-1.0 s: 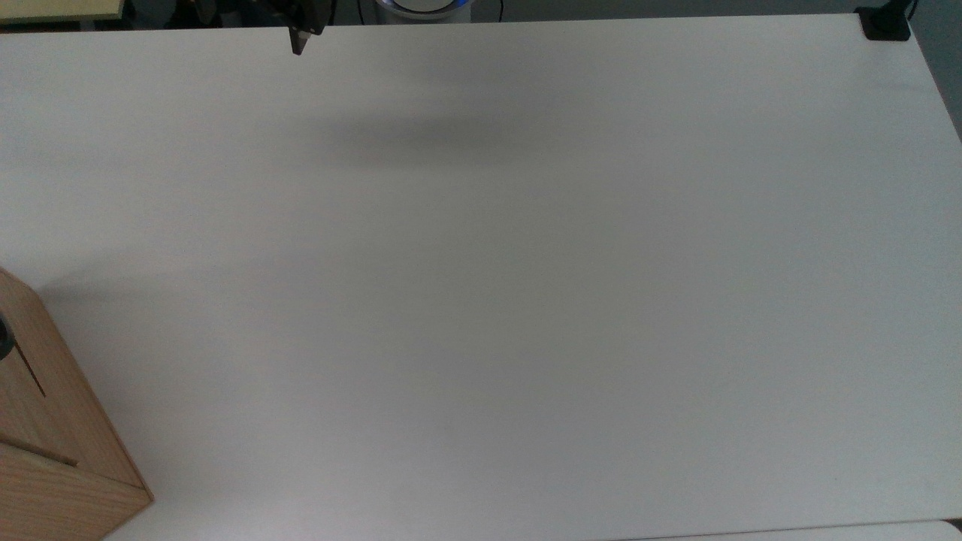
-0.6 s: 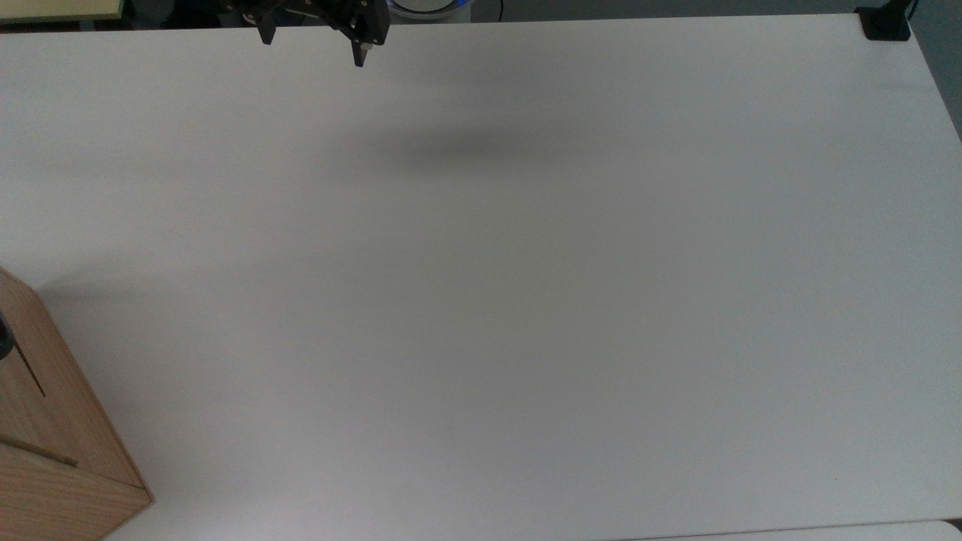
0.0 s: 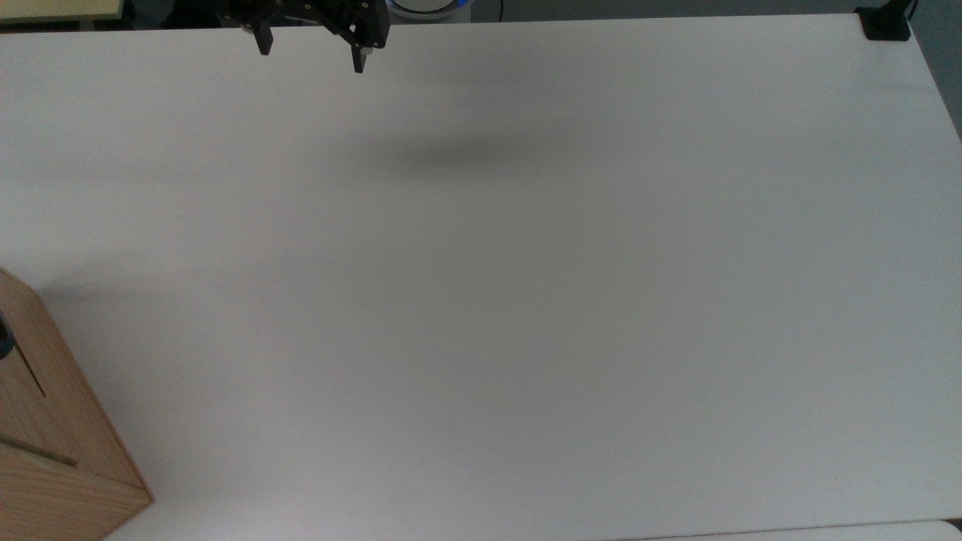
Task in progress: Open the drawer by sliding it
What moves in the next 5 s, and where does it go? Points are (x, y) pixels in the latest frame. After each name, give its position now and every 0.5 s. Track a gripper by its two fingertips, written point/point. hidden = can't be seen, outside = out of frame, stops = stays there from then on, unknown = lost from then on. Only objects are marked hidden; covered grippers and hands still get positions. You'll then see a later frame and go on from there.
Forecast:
wooden drawer with black handle: (21, 400) (21, 400) (21, 400) (21, 400) (21, 400) (21, 400) (23, 393) (41, 340) (70, 296) (101, 274) (117, 263)
gripper: (271, 53)/(356, 68) (216, 91)/(310, 89) (69, 154)/(181, 164) outside/(85, 252) outside/(31, 282) outside outside (24, 240)/(45, 242) (121, 201)/(139, 202) (215, 178)/(228, 177) (243, 154)/(304, 148)

